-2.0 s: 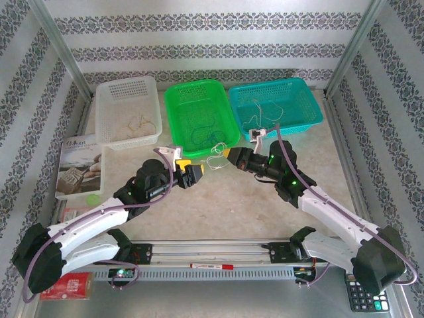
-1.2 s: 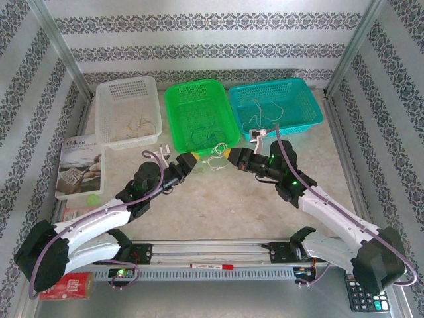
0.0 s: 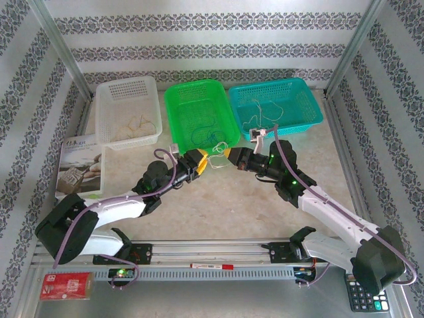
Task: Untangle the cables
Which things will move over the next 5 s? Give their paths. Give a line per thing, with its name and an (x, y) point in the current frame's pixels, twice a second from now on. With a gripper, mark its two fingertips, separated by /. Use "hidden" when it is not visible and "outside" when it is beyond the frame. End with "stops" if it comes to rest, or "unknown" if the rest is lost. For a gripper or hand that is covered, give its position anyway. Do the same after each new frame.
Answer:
white cable: (217, 154) (217, 154) (216, 153) (209, 151) (203, 149) (212, 148) stops
robot's left gripper: (207, 159)/(207, 153) (208, 156)/(208, 156) (201, 152)/(201, 152) (199, 143)/(199, 143) (211, 119)/(211, 119) (214, 117)/(214, 117) (215, 118)/(215, 118) (214, 117)/(214, 117) stops
robot's right gripper: (225, 152)/(225, 152) (225, 152)/(225, 152) (228, 150)/(228, 150) (228, 153)/(228, 153) (225, 165)/(230, 167) (224, 165)/(231, 168) (222, 165)/(230, 167) (220, 165)/(228, 168) (217, 168)/(224, 170) (214, 172)/(222, 174) (220, 176)/(220, 176)

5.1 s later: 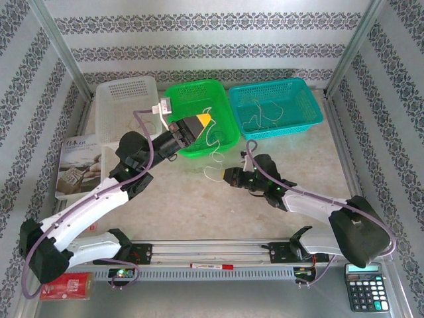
white cable: (213, 146) (212, 144) (213, 126) (223, 101) (262, 55) (252, 91) (254, 89) (258, 77) (261, 64) (264, 56) (268, 58)
robot's left gripper: (209, 116)/(209, 116) (152, 118)/(152, 118) (158, 126)/(158, 126) (160, 128)/(169, 124) (161, 128)/(170, 124) (162, 128)/(172, 124) (162, 130)/(172, 125) stops
robot's right gripper: (222, 174)/(222, 174) (282, 148)/(282, 148) (276, 108)/(276, 108) (254, 39)/(254, 39) outside (260, 88)/(260, 88) (277, 74)/(277, 74) (293, 27)/(293, 27) outside (307, 1)/(307, 1) outside

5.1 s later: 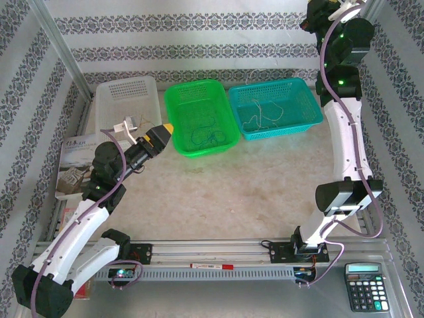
white cable: (268, 58) (274, 55) (277, 59) (278, 71) (268, 84) (258, 97) (254, 106) (254, 110) (254, 111) (255, 111) (257, 111)
robot's left gripper: (163, 132)/(172, 127) (164, 131)/(172, 126) (163, 132)/(171, 127) (163, 134)/(170, 128) (163, 136)/(170, 130) (168, 135)/(176, 128) (174, 126)/(182, 119) stops
robot's right gripper: outside outside outside (310, 34)/(310, 34) (275, 75)/(275, 75) (271, 68)/(282, 73) (250, 79)/(259, 87) (250, 90)/(257, 98) (249, 96)/(251, 98) (254, 93)/(254, 93) (271, 75)/(271, 75)

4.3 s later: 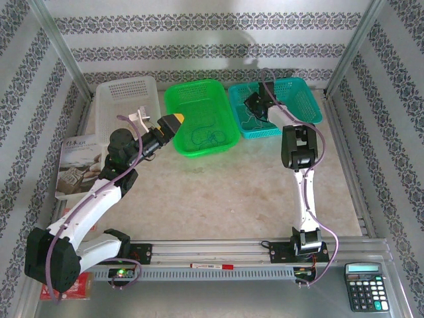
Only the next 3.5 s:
robot's left gripper: (176, 124)/(182, 117) (175, 124)/(182, 117) (175, 125)/(182, 118) (174, 124)/(181, 117) (169, 128)/(178, 122) (126, 137)/(150, 133) (119, 156)/(143, 154) (124, 154)/(147, 153)
robot's right gripper: (250, 103)/(250, 103) (268, 66)/(268, 66) (273, 89)/(273, 89) (272, 85)/(278, 94) (277, 88)/(290, 103) (292, 128)/(313, 138) (287, 147)/(311, 152) (275, 149)/(298, 150)

